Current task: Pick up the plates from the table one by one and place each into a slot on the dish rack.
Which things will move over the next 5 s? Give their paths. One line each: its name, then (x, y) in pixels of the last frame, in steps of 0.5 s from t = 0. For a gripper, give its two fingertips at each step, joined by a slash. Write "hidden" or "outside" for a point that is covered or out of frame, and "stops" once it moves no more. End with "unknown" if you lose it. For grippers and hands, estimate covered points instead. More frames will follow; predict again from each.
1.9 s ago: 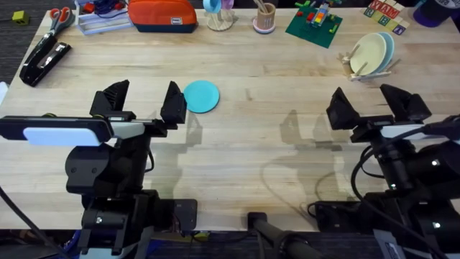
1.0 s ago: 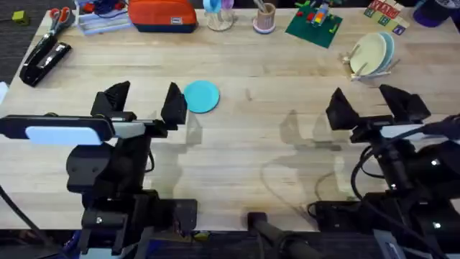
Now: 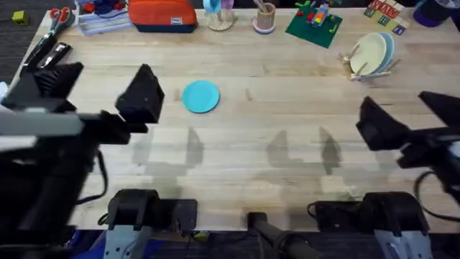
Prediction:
robot's left gripper: (80, 63)/(139, 64) (72, 37)/(136, 38) (82, 17)/(142, 16) (92, 23)/(148, 21) (119, 23)/(120, 23) (121, 40)/(122, 40) (136, 45)/(136, 45) (144, 37)/(144, 37) (159, 37)/(159, 37) (164, 56)/(164, 56) (173, 81)/(173, 81)
robot's right gripper: (371, 99)/(422, 95) (408, 69)/outside (389, 51)/(447, 46) (373, 53)/(425, 48) stops

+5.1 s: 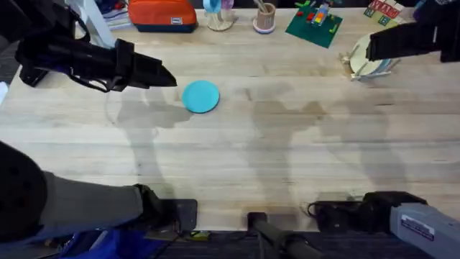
robot's left gripper: (173, 80)/(173, 80) (177, 80)/(177, 80) (178, 76)/(178, 76) (180, 78)/(180, 78) (183, 85)/(183, 85) (184, 84)/(184, 84) (188, 90)/(188, 90) stops
robot's right gripper: (373, 53)/(425, 48) (373, 53)/(425, 48) (373, 53)/(425, 48) (373, 53)/(425, 48) (373, 53)/(425, 48) (373, 53)/(425, 48) (373, 53)/(425, 48) (373, 53)/(425, 48) (359, 53)/(403, 50) (309, 46)/(340, 49) (257, 57)/(285, 63)

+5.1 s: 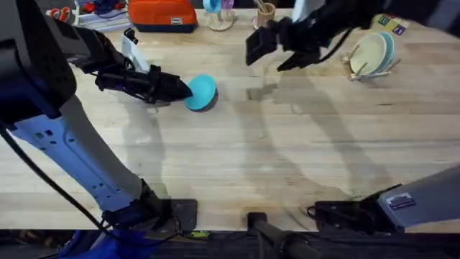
teal plate: (200, 92) (200, 92) (200, 92) (200, 92) (200, 92) (199, 91) (199, 91) (200, 89) (210, 76) (234, 50) (278, 28)
robot's left gripper: (190, 92)/(190, 92) (190, 92)/(190, 92) (190, 92)/(190, 92) (190, 92)/(190, 92) (190, 92)/(190, 92) (189, 92)/(189, 92) (189, 93)/(189, 93) (177, 80)/(177, 80) (163, 76)/(163, 76) (147, 86)/(147, 86) (135, 102)/(136, 102)
robot's right gripper: (251, 62)/(279, 67) (224, 69)/(251, 75) (207, 79)/(234, 83) (196, 84)/(223, 88) (203, 87)/(215, 89) (207, 87)/(207, 87) (207, 87)/(207, 87) (206, 82)/(206, 82) (219, 74)/(219, 74) (240, 41)/(240, 41) (289, 23)/(289, 23)

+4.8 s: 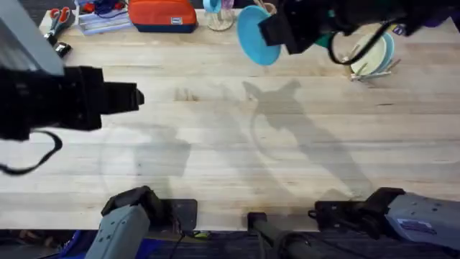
teal plate: (259, 35) (306, 18) (311, 14) (344, 9) (379, 8) (418, 13) (458, 19) (459, 20) (452, 19) (443, 18) (440, 20)
robot's left gripper: (138, 95)/(138, 95) (129, 105)/(140, 105) (113, 109)/(159, 108) stops
robot's right gripper: (268, 30)/(268, 30) (316, 14)/(316, 14) (323, 10)/(323, 10) outside outside outside outside outside outside outside outside

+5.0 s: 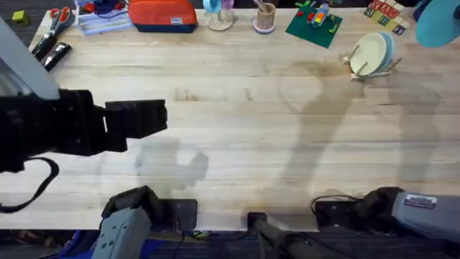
teal plate: (440, 20) (429, 27) (414, 34) (406, 34) (399, 39) (397, 41) (396, 42) (395, 43) (395, 43) (388, 50) (387, 52)
robot's right gripper: outside (444, 22)/(444, 22) (430, 29)/(430, 29) (417, 29)/(417, 29) (410, 34)/(410, 34) (410, 35)/(410, 35) (410, 35)/(410, 35) (406, 38)/(406, 38) (406, 38)/(407, 38) (404, 38)/(409, 38) (408, 34)/(414, 34)

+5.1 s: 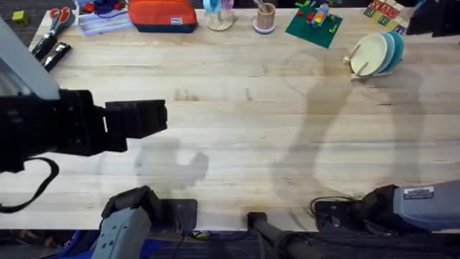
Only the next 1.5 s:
robot's right gripper: (412, 31)/(419, 31) (426, 22)/(438, 20) (424, 12)/(456, 5) (435, 15)/outside

